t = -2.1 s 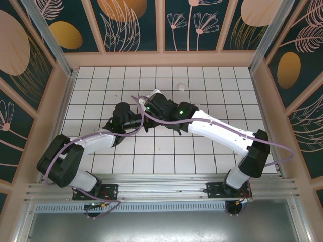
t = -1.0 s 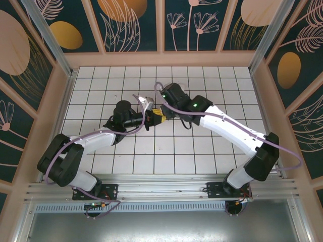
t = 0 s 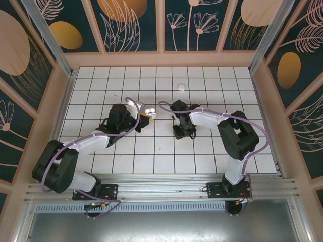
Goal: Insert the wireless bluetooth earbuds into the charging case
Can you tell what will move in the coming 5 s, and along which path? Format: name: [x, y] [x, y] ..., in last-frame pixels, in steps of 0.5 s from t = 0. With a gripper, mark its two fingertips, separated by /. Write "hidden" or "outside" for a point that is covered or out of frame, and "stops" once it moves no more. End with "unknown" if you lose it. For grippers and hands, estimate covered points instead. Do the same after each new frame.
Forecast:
robot's left gripper: [148, 116]/[150, 117] [149, 116]/[150, 117] [151, 117]/[152, 117] [152, 117]/[153, 118] [152, 117]/[153, 118] [152, 117]/[153, 118] [155, 116]/[156, 117] [163, 116]/[163, 118] [165, 114]/[166, 115] stops
robot's right gripper: [179, 137]/[184, 135] [177, 127]/[184, 127] [181, 129]/[187, 132] [181, 134]/[187, 136] [181, 135]/[185, 136] [181, 135]/[183, 136] [182, 122]/[184, 122] [173, 103]/[175, 103] [164, 103]/[166, 103] [163, 108]/[164, 107] [165, 108]/[166, 107]

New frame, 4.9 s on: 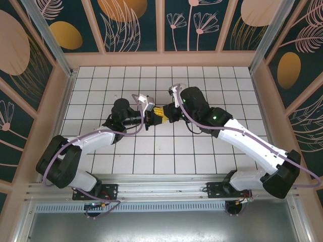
open white charging case: hidden hidden hidden [169, 113] [168, 114] [168, 113] [169, 112] [168, 110] [166, 112] [160, 106] [158, 102]
robot's left gripper: [167, 114]/[167, 115] [167, 114]/[168, 115] [168, 115]/[168, 116] [168, 116]/[169, 117] [168, 117]/[169, 119] [168, 116]/[168, 118] [168, 115]/[168, 117] [167, 112]/[167, 114] [164, 114]/[165, 116] [158, 109]/[159, 111] [155, 106]/[156, 108]

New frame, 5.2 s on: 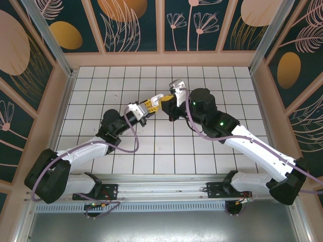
open white charging case: [157, 100] [153, 100] [149, 101] [148, 103] [147, 105] [147, 105] [148, 106] [148, 108] [149, 110] stops
robot's left gripper: [156, 103]/[157, 105] [148, 101]/[150, 102] [148, 105]/[149, 106] [145, 107]/[146, 108] [144, 108]/[145, 109] [145, 109]/[146, 110] [144, 110]/[146, 111] [144, 109]/[145, 110] [147, 113]/[148, 114] stops
robot's right gripper: [161, 101]/[161, 100] [184, 102]/[185, 102] [189, 122]/[190, 122] [186, 126]/[190, 126] [175, 125]/[181, 126] [184, 129]/[187, 130] [180, 135]/[181, 135] [176, 128]/[178, 129] [174, 129]/[180, 129] [171, 132]/[176, 131] [172, 133]/[174, 132]

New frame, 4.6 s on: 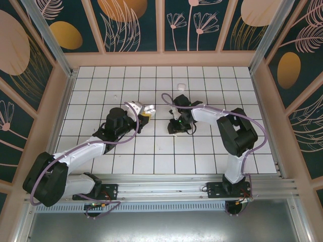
open white charging case: [149, 110] [149, 111] [153, 108] [157, 105] [159, 104] [159, 103] [159, 103] [158, 103] [158, 104] [158, 106] [158, 108]
white wireless earbud: [175, 135] [175, 135] hidden [159, 101] hidden hidden hidden hidden hidden hidden hidden
robot's left gripper: [147, 113]/[149, 114] [147, 114]/[149, 115] [151, 112]/[152, 113] [157, 108]/[158, 109] [159, 107]/[160, 108] [158, 107]/[159, 108] [157, 107]/[159, 108] [157, 107]/[158, 108] [156, 107]/[157, 108] [156, 107]/[157, 108] [157, 111]/[158, 112]
robot's right gripper: [171, 132]/[175, 132] [172, 132]/[174, 132] [174, 116]/[175, 116] [167, 99]/[168, 99] [159, 99]/[160, 100] [157, 103]/[157, 103] [158, 104]/[159, 104] [159, 104]/[160, 105] [158, 105]/[160, 105] [159, 102]/[163, 103] [160, 107]/[163, 107]

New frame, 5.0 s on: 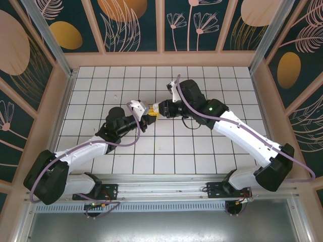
open white charging case: [158, 108] [159, 110] [159, 110] hidden hidden hidden hidden [162, 115] [163, 115] hidden hidden
robot's left gripper: [157, 111]/[158, 112] [158, 113]/[159, 114] [158, 113]/[159, 115] [158, 114]/[159, 116] [158, 116]/[159, 117] [159, 117]/[160, 119] [160, 117]/[161, 119] [160, 117]/[161, 119] stops
robot's right gripper: [160, 108]/[163, 107] [159, 113]/[164, 112] [158, 114]/[163, 113] [159, 115]/[161, 114] [159, 116]/[161, 115] [159, 117]/[164, 112] [158, 115]/[163, 110] [162, 114]/[166, 112] [160, 117]/[164, 116] [160, 118]/[162, 117] [161, 119]/[162, 118]

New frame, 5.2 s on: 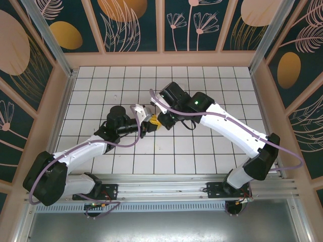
open white charging case: hidden hidden hidden [165, 118] [162, 114] [161, 114] [161, 113] [160, 108] [159, 104] stops
white wireless earbud: hidden hidden hidden [162, 119] [159, 115] [159, 115] [158, 114] [158, 110] [156, 106] stops
robot's left gripper: [161, 120]/[161, 122] [161, 123]/[162, 124] [163, 124]/[163, 126] [163, 120]/[163, 122] [160, 116]/[161, 118] [159, 116]/[160, 118] [159, 115]/[160, 117] [158, 111]/[159, 113] [156, 105]/[157, 107] [154, 105]/[155, 107] [159, 106]/[160, 107]
robot's right gripper: [162, 119]/[162, 119] [162, 121]/[163, 120] [157, 123]/[163, 113] [170, 102]/[174, 100] [163, 114]/[164, 114] [162, 114]/[163, 113] [161, 114]/[162, 113] [181, 91]/[183, 91] [189, 89]/[192, 90] [190, 97]/[194, 99] [176, 94]/[180, 94]

